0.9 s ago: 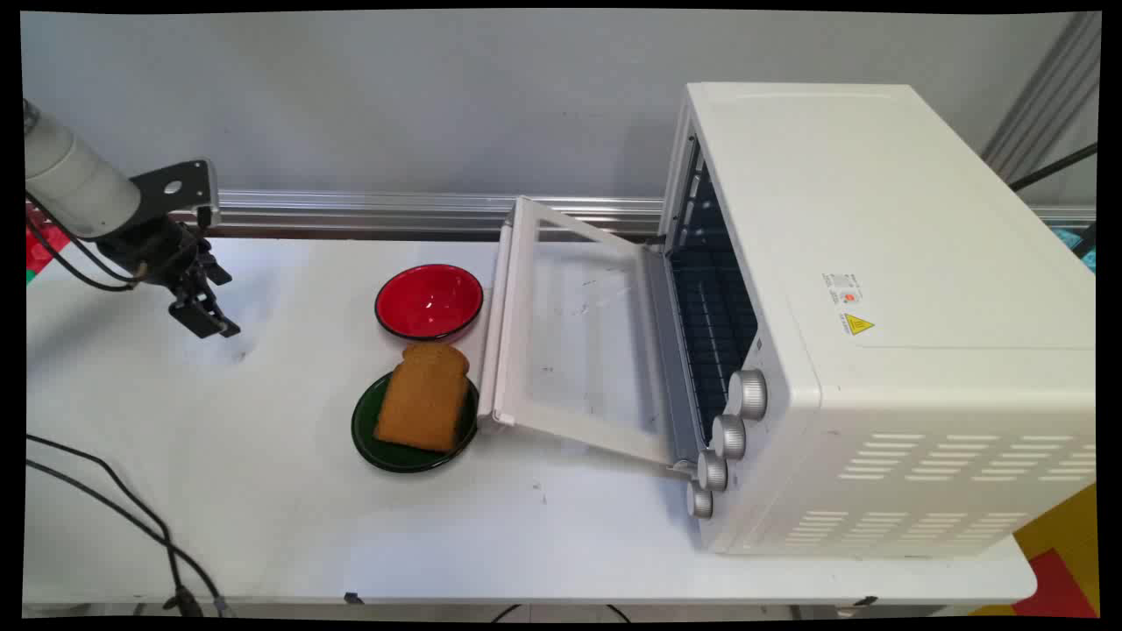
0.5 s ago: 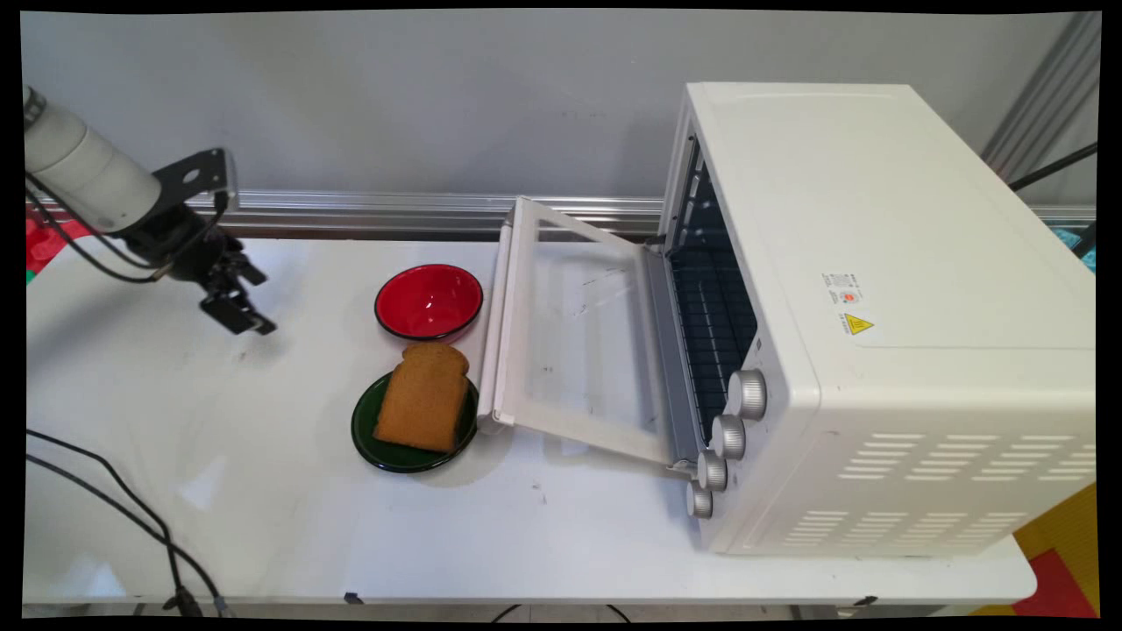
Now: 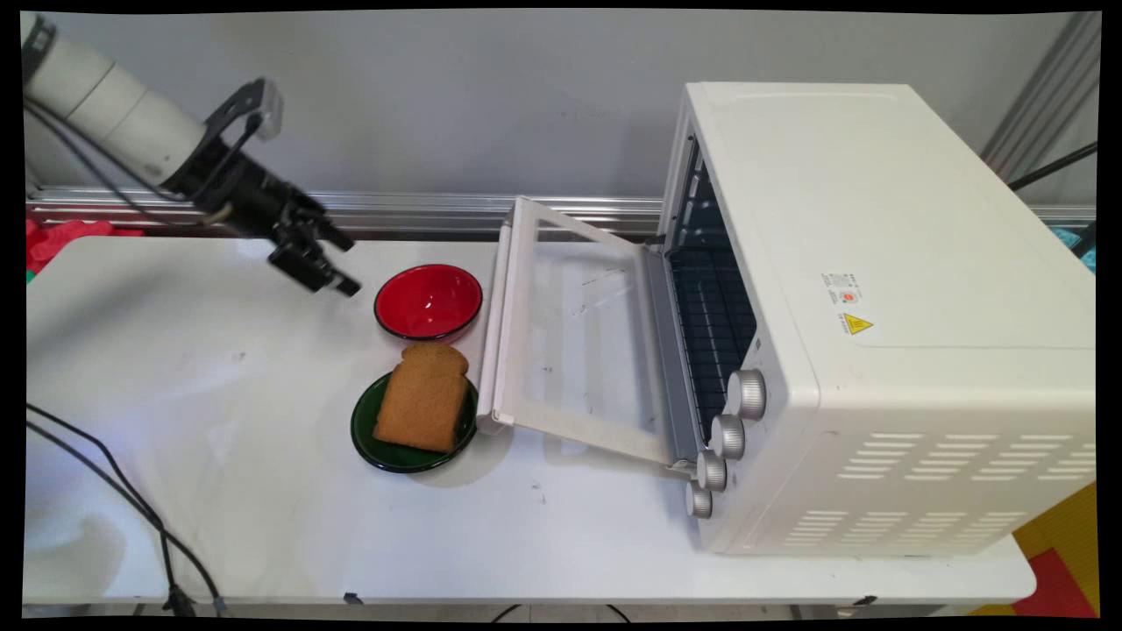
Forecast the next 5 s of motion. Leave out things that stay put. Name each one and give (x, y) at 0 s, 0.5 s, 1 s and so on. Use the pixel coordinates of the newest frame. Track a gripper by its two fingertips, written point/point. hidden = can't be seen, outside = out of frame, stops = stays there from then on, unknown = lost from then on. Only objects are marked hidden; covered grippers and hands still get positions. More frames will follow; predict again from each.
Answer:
white oven door with glass window: (575, 333) (575, 333) (575, 333) (575, 333) (575, 333) (575, 333) (575, 333) (579, 326) (595, 312) (645, 299) (698, 287)
black robot gripper: (354, 289)/(349, 244) (386, 271)/(392, 225) (389, 272)/(405, 229) (402, 260)/(409, 247) (426, 280)/(430, 273) (452, 305)/(456, 298) (479, 320)/(482, 313) (499, 316)/(503, 309) (529, 289)/(533, 283) (557, 260)/(561, 255) (580, 237)/(584, 231)

